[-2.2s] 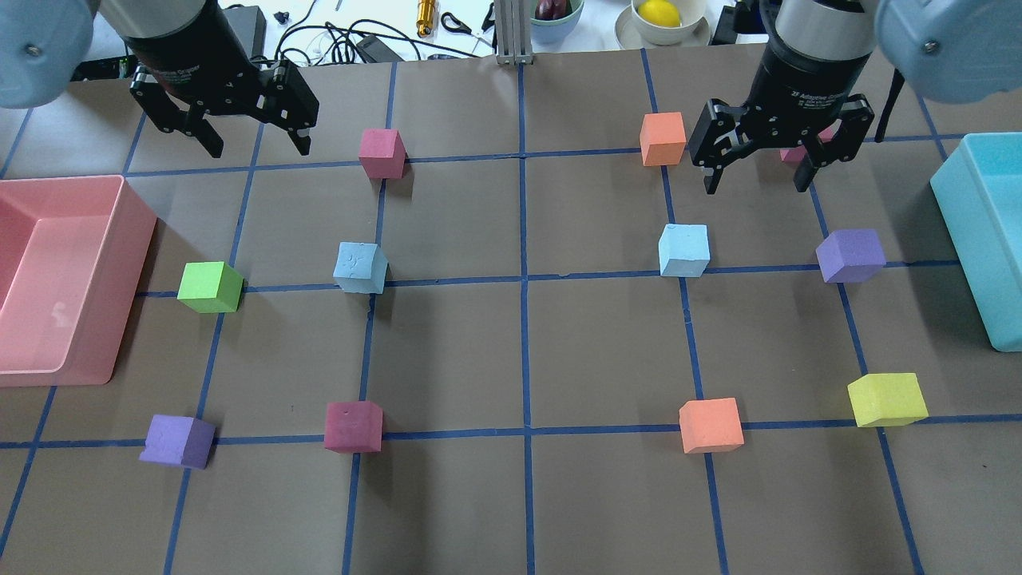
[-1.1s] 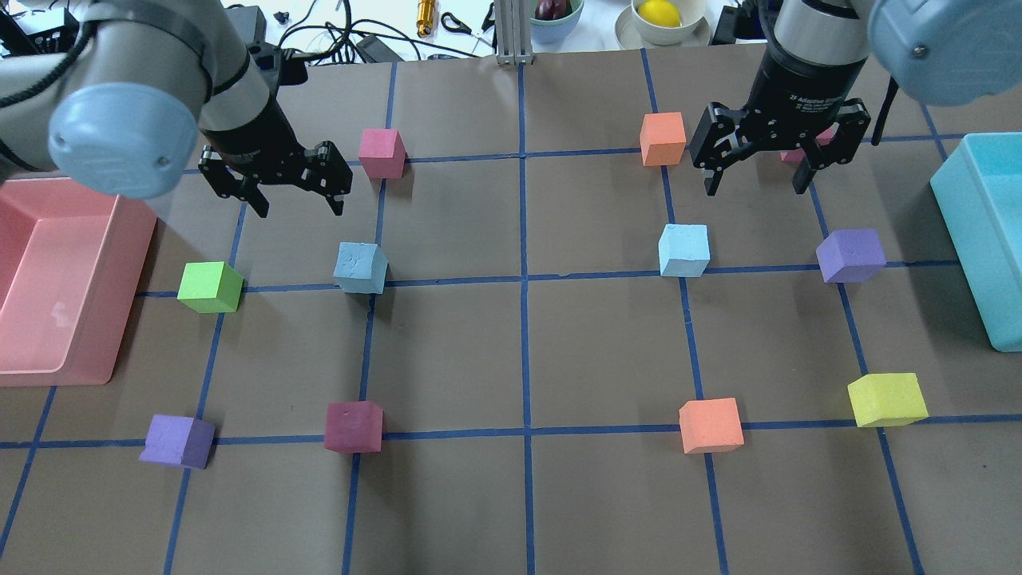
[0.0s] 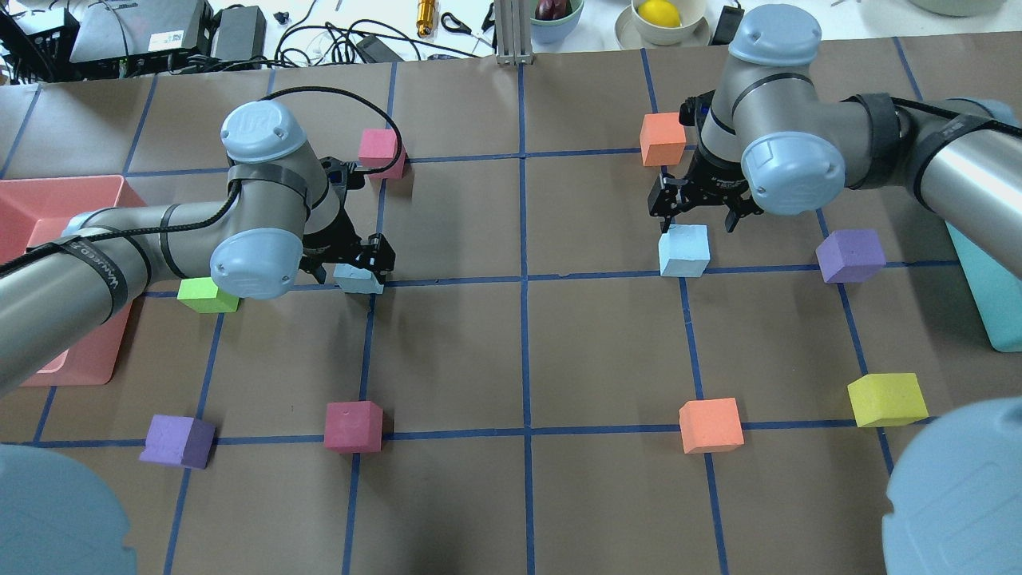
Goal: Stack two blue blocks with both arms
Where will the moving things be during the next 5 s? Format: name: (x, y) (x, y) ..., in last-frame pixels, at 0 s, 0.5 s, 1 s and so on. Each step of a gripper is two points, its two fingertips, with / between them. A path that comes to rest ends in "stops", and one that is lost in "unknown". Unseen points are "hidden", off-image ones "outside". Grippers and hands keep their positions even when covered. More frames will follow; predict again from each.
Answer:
light blue block: (359, 267) (359, 267) (359, 267) (360, 266) (363, 265) (362, 261) (359, 252) (354, 240) (347, 224) (344, 200) (342, 181)
light blue block: (683, 249) (683, 249) (684, 249) (685, 246) (677, 221) (610, 171) (557, 157) (534, 162) (525, 170) stops
robot's left gripper: (327, 279)/(381, 279) (332, 277)/(386, 278) (334, 271)/(387, 272) (344, 273)/(382, 273) (349, 271)/(378, 271) (349, 265)/(377, 266) (346, 258)/(375, 258) (341, 245)/(370, 245) (334, 230)/(364, 230) (330, 203)/(360, 203) (328, 184)/(359, 183)
robot's right gripper: (666, 227)/(726, 227) (660, 248)/(717, 249) (657, 252)/(712, 252) (666, 254)/(700, 254) (660, 223)/(695, 224) (589, 169)/(624, 172) (536, 157)/(569, 159) (517, 166)/(549, 167) (510, 173)/(541, 173) (508, 170)/(539, 169) (503, 166)/(547, 168)

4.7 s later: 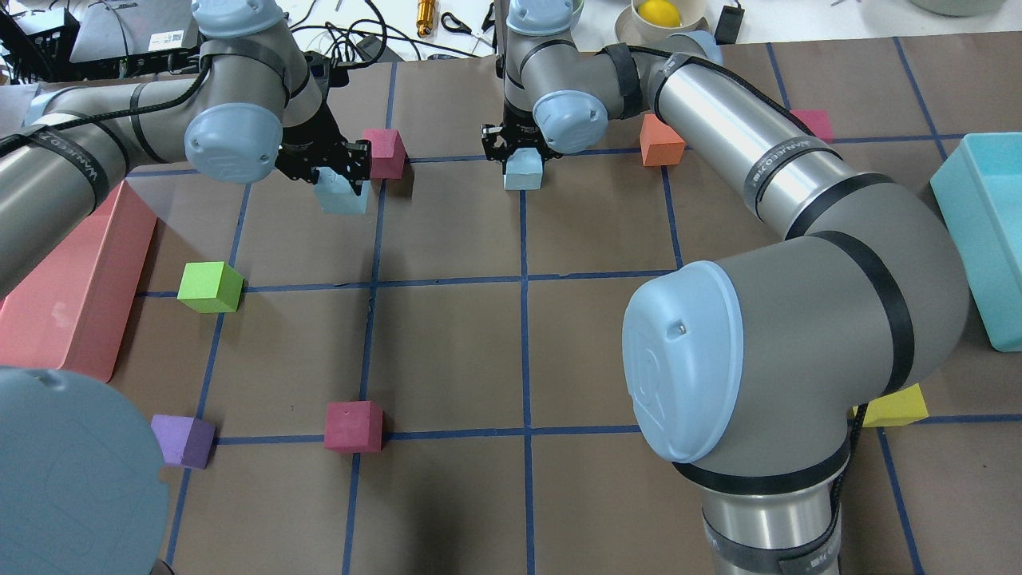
light blue block: (342, 188) (344, 175) (361, 164) (410, 150) (466, 139) (510, 136) (522, 140) stops
robot's left gripper: (328, 192)/(358, 192) (329, 179)/(359, 179) (349, 169)/(379, 166) (395, 154)/(426, 150) (454, 140)/(484, 134) (498, 142)/(527, 136) (508, 146)/(537, 140) (503, 145)/(532, 140) (505, 149)/(533, 143) (496, 152)/(546, 141) (484, 128)/(540, 117)
robot's right gripper: (508, 169)/(539, 169) (501, 163)/(551, 167) (520, 140)/(576, 145) (586, 148)/(652, 151) (657, 208)/(731, 209) (685, 197)/(763, 200) (689, 185)/(770, 190) (691, 198)/(772, 203) (696, 212)/(778, 217) stops

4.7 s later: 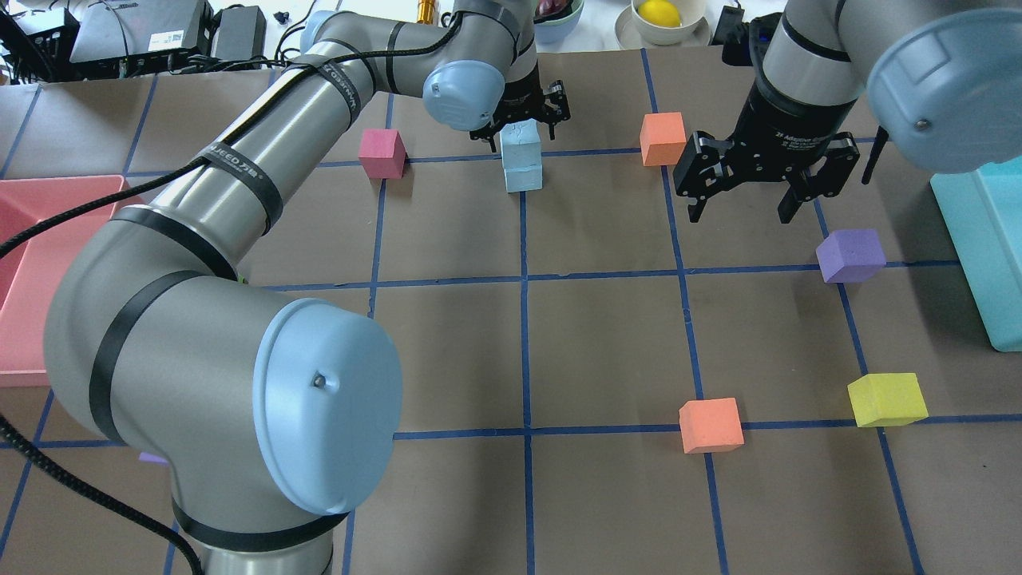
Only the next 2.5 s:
robot's left gripper: (495, 147)/(548, 135) (452, 116)/(512, 108) (331, 98)/(407, 98) (249, 162)/(334, 160) (223, 187)/(308, 184) (225, 179)/(308, 176)

